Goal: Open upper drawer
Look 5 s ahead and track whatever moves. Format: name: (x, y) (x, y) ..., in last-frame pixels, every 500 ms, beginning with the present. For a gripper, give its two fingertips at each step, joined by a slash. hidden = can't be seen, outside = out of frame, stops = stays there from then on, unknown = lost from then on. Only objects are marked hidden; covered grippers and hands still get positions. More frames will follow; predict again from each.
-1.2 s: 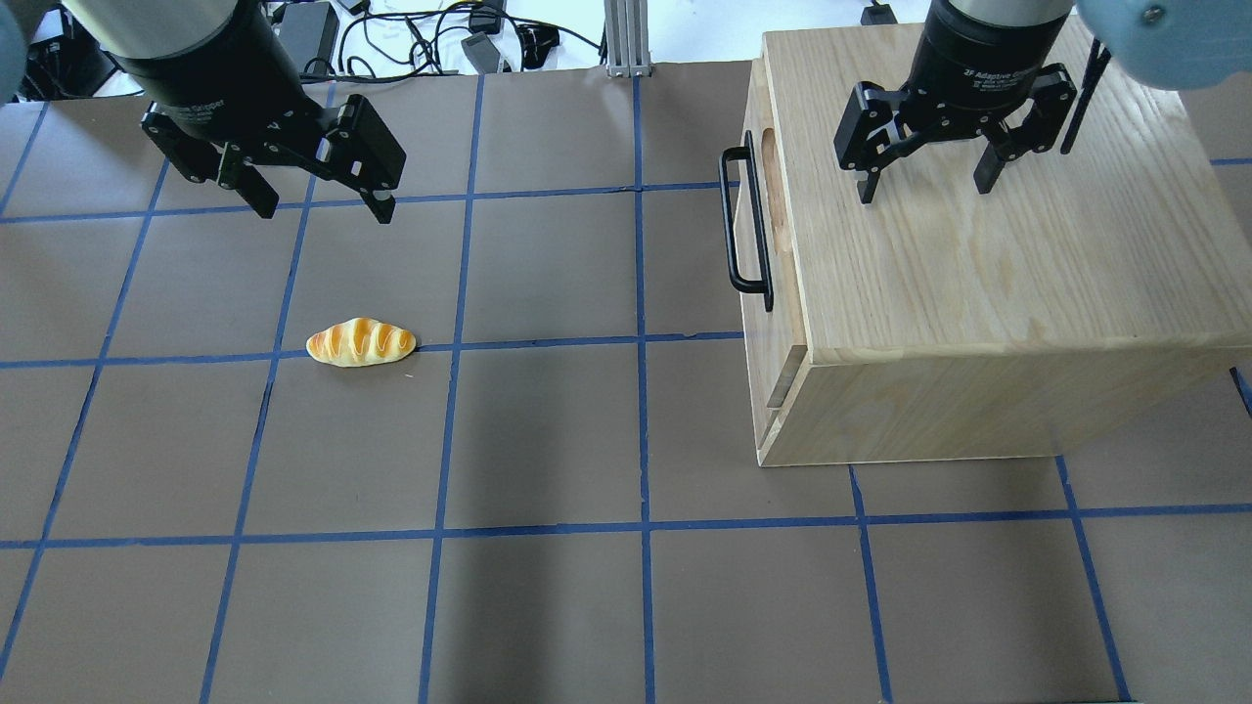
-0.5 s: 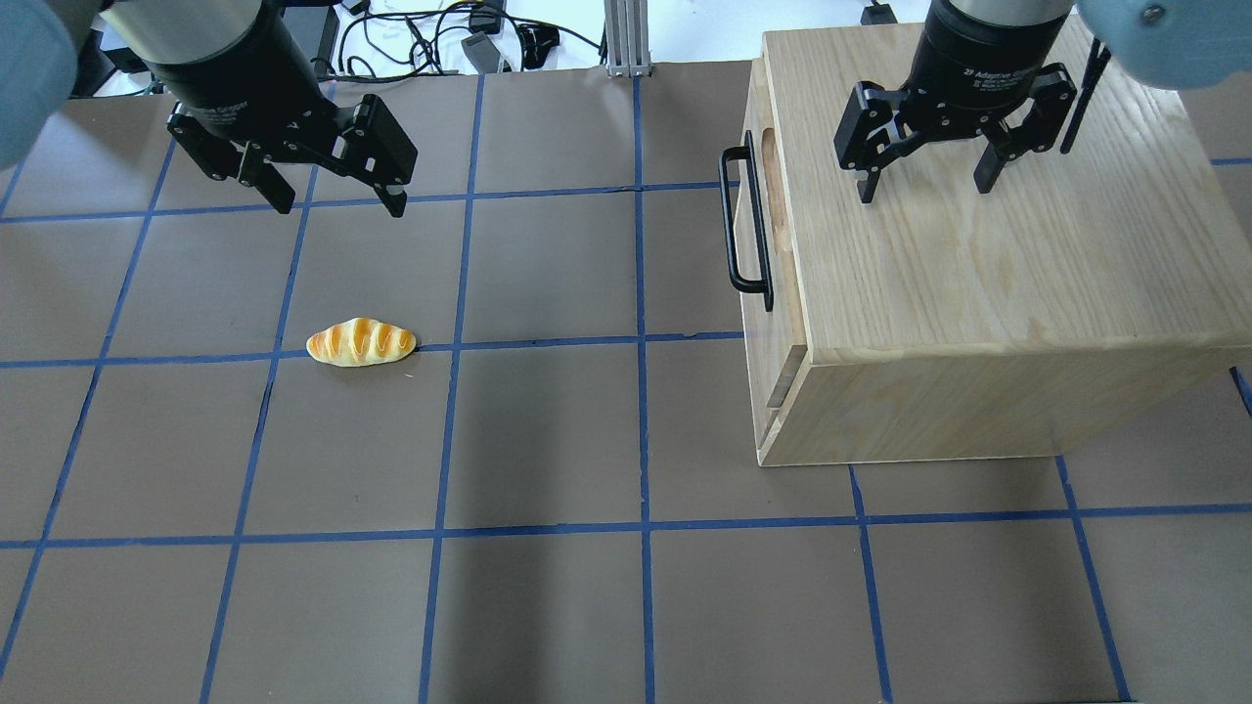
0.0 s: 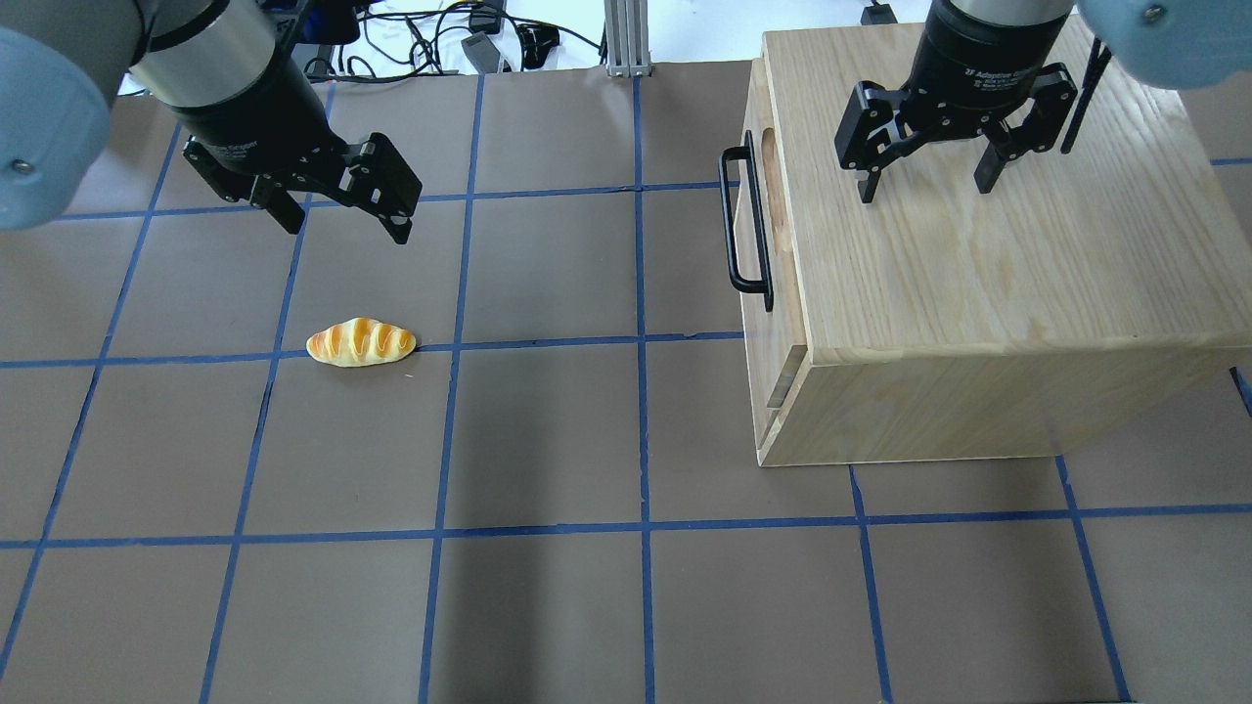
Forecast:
wooden upper drawer with black handle: (939, 227) (939, 227) (939, 227) (939, 227) (939, 227) (939, 227) (939, 227) (939, 227) (936, 227) (920, 228) (900, 229)
robot's left gripper: (304, 227)/(402, 236) (378, 212)/(466, 196) (548, 201)/(625, 165) (625, 221)/(701, 185) (647, 238)/(724, 204) (657, 243)/(734, 209) (659, 245)/(736, 212) (660, 244)/(736, 211) (656, 245)/(732, 216) (638, 237)/(716, 212) (618, 231)/(696, 210)

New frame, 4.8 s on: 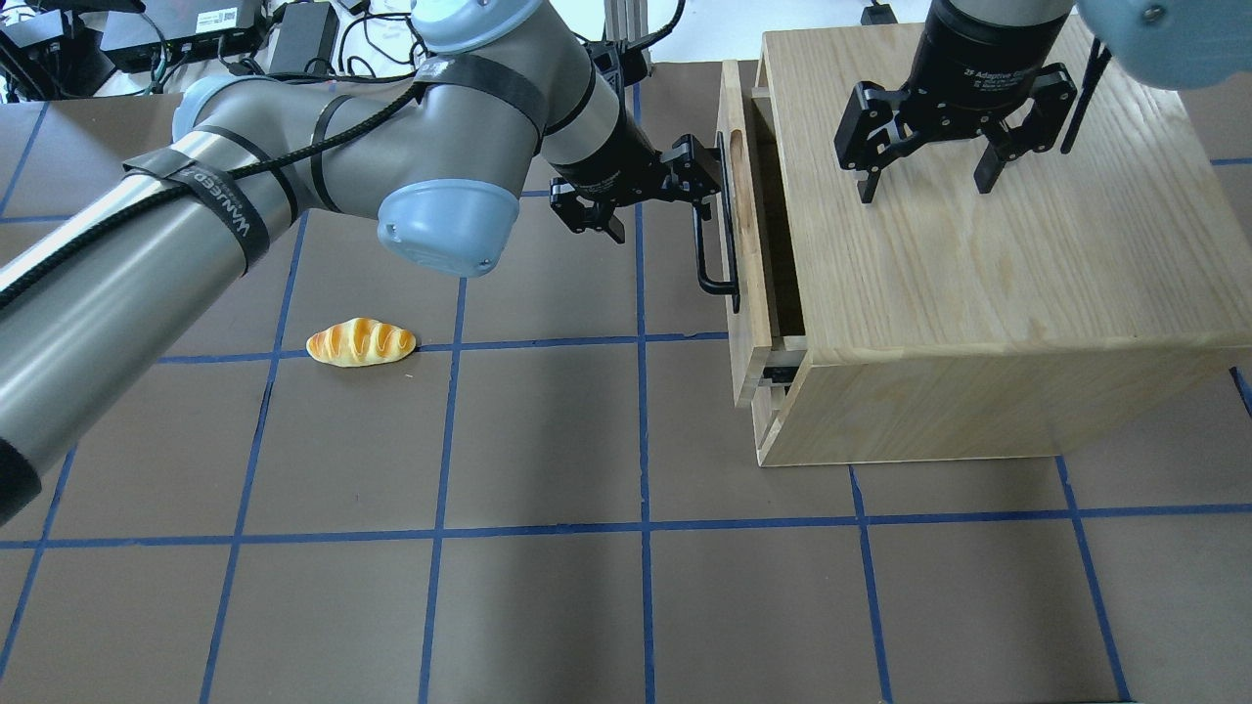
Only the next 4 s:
wooden upper drawer with black handle: (908, 229) (885, 229) (856, 230) (821, 232) (785, 233) (755, 234) (727, 237) (705, 237) (702, 237)
robot's left gripper: (625, 235)/(703, 214) (605, 228)/(683, 209) (585, 232)/(663, 218) (541, 236)/(619, 226) (514, 233)/(592, 224) (487, 232)/(564, 222) (450, 231)/(527, 218) (427, 233)/(505, 219) (366, 216)/(451, 198)

